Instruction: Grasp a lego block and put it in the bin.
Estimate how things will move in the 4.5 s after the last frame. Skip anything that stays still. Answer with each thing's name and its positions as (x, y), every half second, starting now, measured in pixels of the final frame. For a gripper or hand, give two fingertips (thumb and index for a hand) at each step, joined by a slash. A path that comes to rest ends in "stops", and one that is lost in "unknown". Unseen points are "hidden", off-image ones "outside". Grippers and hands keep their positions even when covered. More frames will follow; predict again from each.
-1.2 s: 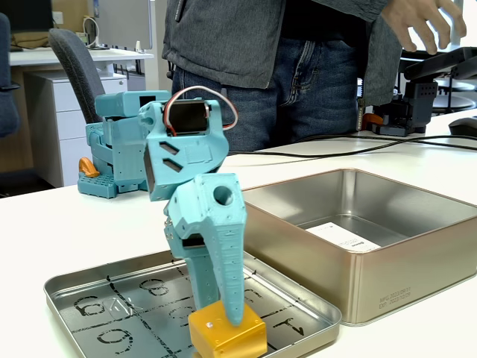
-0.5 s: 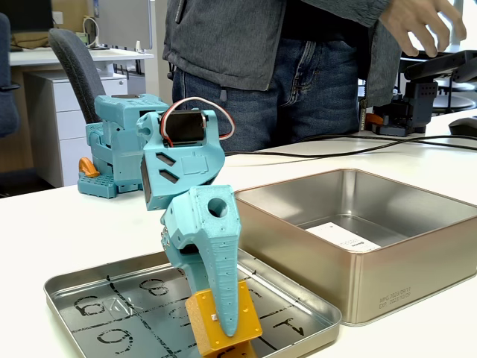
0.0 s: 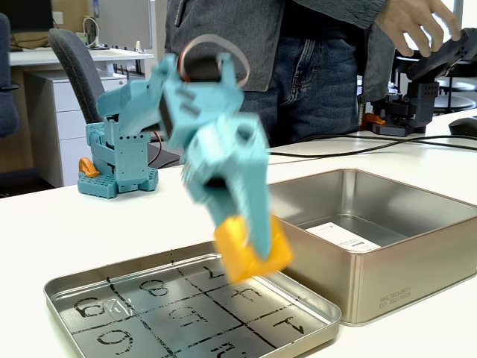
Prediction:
yellow block: (253, 248) (311, 183) (338, 161) (340, 196) (337, 224) (336, 231) stops
teal robot gripper: (263, 257)/(233, 248) (331, 190)/(295, 197) (360, 168)/(325, 182) (362, 205)/(324, 210) (359, 239)/(318, 235) (358, 239)/(318, 233) (362, 173)/(335, 180) (358, 139)/(341, 156) (314, 223)/(299, 238) (285, 268)/(271, 281)
human hand: (408, 54)/(426, 55) (402, 49)/(418, 49) (392, 41)/(406, 39) (386, 39)/(398, 35) (385, 41)/(398, 38) (384, 41)/(397, 38) (383, 35)/(393, 32) (388, 28)/(396, 27) (427, 41)/(442, 41) (439, 93)/(454, 91)

